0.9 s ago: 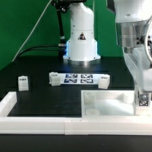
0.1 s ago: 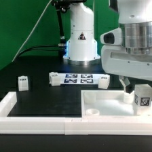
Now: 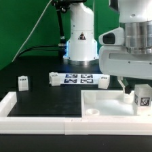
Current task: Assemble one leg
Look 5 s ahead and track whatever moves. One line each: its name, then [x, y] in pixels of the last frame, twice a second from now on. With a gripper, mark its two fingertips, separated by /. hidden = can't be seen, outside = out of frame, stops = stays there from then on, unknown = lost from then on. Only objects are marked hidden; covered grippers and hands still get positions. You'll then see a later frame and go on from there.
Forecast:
white table leg with tags: [143, 101] [143, 101] [141, 101] [140, 101] [141, 101] [143, 101] [142, 101] [143, 101] [143, 101] [142, 102] [138, 101]
white square tabletop: [116, 106] [116, 106] [115, 106] [115, 106] [115, 106] [116, 106] [116, 106] [116, 106] [116, 106] [115, 106] [113, 106]
gripper: [130, 94]/outside [125, 96]/outside [133, 96]/[146, 96] [133, 96]/[146, 97] [137, 95]/[146, 98] [141, 94]/[144, 99] [140, 93]/[146, 101] [134, 94]/outside [130, 96]/outside [134, 97]/outside [135, 97]/[148, 97]

